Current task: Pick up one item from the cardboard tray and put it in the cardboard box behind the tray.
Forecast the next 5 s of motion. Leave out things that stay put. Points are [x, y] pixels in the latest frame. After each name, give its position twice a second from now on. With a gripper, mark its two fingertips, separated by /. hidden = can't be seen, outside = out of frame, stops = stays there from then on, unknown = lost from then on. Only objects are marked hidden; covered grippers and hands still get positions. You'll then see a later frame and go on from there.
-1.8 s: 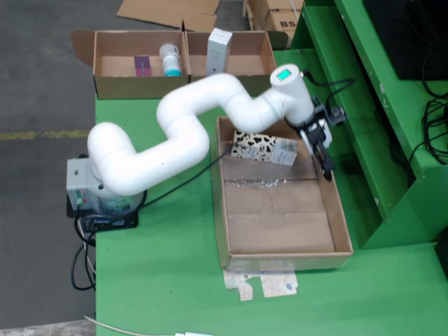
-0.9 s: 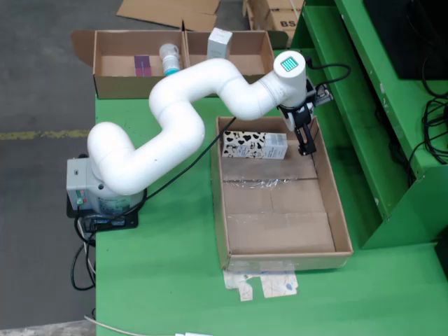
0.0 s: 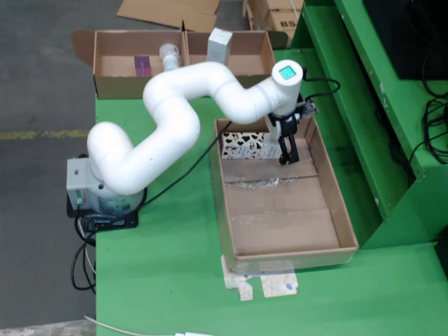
black-and-white patterned carton: [253, 146] [252, 146] [252, 146] [252, 146] [253, 154] [253, 155] [253, 155] [253, 155] [255, 160] [258, 165] [258, 164]
black two-finger gripper: [284, 163]/[276, 122] [282, 164]/[274, 122] [282, 164]/[274, 123] [281, 164]/[273, 123] [271, 182]/[264, 139] [268, 187]/[262, 143] [268, 187]/[262, 143] [265, 185]/[259, 148] [263, 182]/[257, 154] [262, 180]/[255, 158] [261, 178]/[254, 157]

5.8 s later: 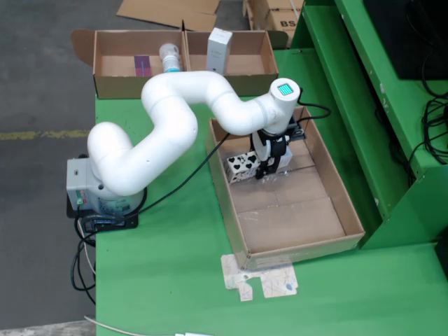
black-and-white patterned carton: [259, 163] [257, 149] [257, 137] [257, 130] [256, 131] [256, 131] [276, 98] [292, 38] [275, 15] [258, 6] [251, 2]
black two-finger gripper: [260, 176]/[253, 155] [258, 162]/[252, 141] [260, 151]/[252, 130] [261, 145]/[253, 123] [260, 146]/[252, 124] [261, 146]/[252, 125] [283, 111]/[269, 92] [305, 44]/[284, 32] [288, 17]/[265, 9] [273, 8]/[250, 3] outside

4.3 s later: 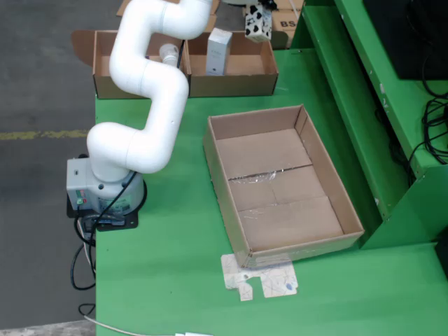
black-and-white patterned carton: [260, 8] [256, 2] [242, 2] [228, 2] [217, 3] [229, 7] [238, 13] [239, 20] [239, 27] [232, 26] [230, 25]
black two-finger gripper: [273, 8]/[250, 3] outside outside outside outside [250, 3]/[227, 10] [252, 7]/[230, 15] [253, 15]/[231, 23] [253, 24]/[231, 32] [246, 20]/[225, 30] [244, 19]/[222, 29]

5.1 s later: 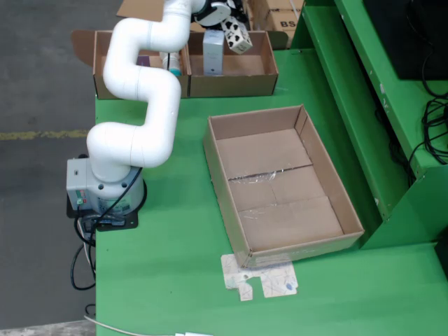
black-and-white patterned carton: [230, 25] [218, 22] [203, 21] [209, 24] [238, 34] [256, 35] [248, 32] [241, 29] [237, 41] [236, 51] [236, 53]
tall white carton: [214, 54] [207, 53] [201, 53] [205, 56] [220, 69] [224, 75] stops
black two-finger gripper: [244, 19]/[222, 29] [231, 16]/[210, 26] [217, 14]/[196, 26] [223, 18]/[202, 29] [252, 29]/[230, 38] [270, 29]/[246, 37] [263, 26]/[240, 35] [256, 24]/[233, 34] [251, 37]/[229, 47] [250, 47]/[228, 57] [250, 50]/[229, 60]

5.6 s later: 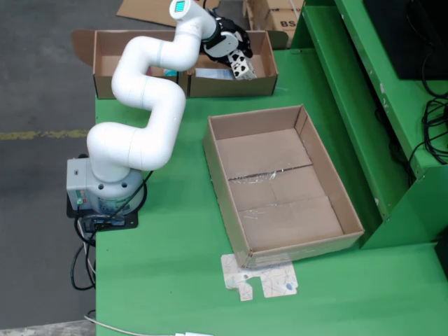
black-and-white patterned carton: [236, 55] [236, 55] [234, 59] [234, 59] [234, 59] [234, 59] [234, 59] [241, 59] [250, 60] stops
black two-finger gripper: [250, 54]/[229, 63] [250, 54]/[229, 63] [259, 52]/[227, 69] [262, 46]/[221, 69] [262, 46]/[221, 69] [262, 46]/[221, 69] [262, 46]/[221, 69] [267, 39]/[225, 64] [272, 30]/[230, 57] [274, 23]/[232, 51] [277, 13]/[233, 43]

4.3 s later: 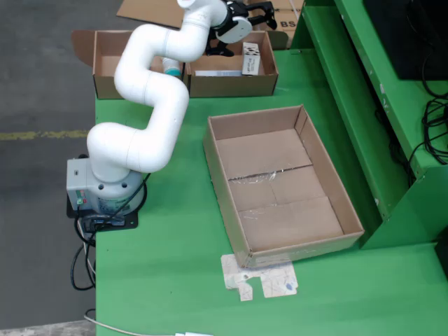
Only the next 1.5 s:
black two-finger gripper: [274, 27]/[232, 54] [276, 17]/[233, 46] [284, 12]/[240, 38] [291, 10]/[246, 32]

